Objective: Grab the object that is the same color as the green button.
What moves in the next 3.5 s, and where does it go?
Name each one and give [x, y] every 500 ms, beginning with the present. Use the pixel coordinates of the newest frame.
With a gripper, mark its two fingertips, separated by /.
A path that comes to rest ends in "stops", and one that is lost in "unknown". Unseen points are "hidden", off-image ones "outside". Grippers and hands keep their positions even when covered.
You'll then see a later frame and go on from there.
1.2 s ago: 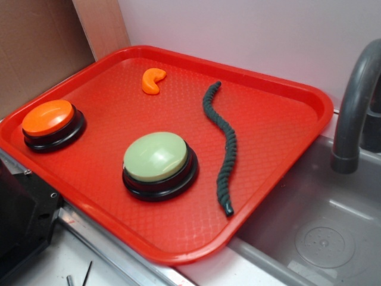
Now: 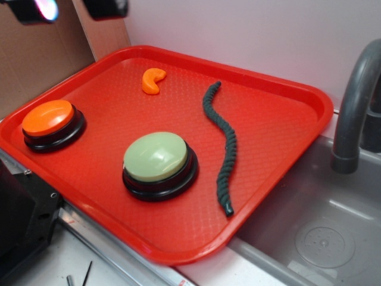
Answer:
dark green rope: [228, 144] [228, 144] [228, 144] [228, 144] [228, 144] [219, 134] [182, 83] [146, 31]
green button with black base: [160, 166] [160, 166] [160, 166] [155, 170] [152, 172] stops
robot's right gripper: [57, 25]/[112, 20] [155, 72]/[211, 59] [192, 112]/[244, 104] [216, 155]/[268, 151] [226, 166]/[262, 165] [229, 162]/[246, 164] [204, 92]/[215, 94] [152, 16]/[162, 18]

